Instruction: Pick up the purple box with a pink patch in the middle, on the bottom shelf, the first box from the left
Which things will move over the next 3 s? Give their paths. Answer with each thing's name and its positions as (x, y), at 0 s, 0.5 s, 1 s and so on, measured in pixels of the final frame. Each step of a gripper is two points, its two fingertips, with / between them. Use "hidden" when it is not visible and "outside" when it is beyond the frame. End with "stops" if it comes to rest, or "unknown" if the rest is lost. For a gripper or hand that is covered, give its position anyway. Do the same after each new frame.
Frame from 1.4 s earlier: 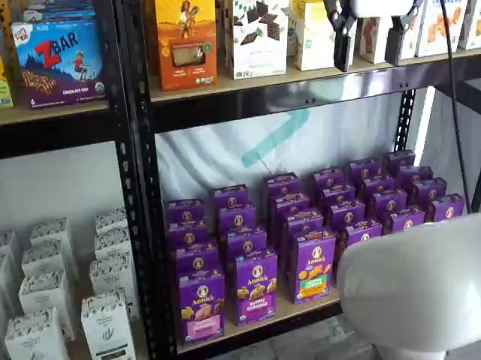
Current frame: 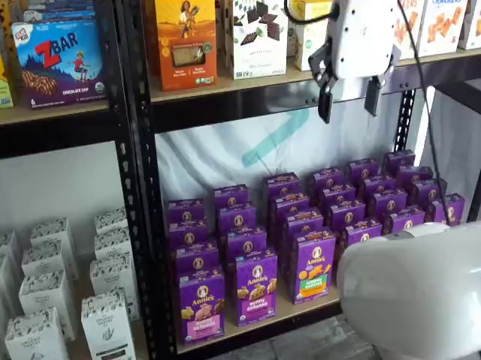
black two-finger gripper: (325, 122)/(371, 115) (313, 171)/(356, 164) (298, 215)/(339, 208) (286, 248)/(325, 241) (274, 267)/(312, 259) (259, 285)/(296, 277) (242, 294)/(278, 286)

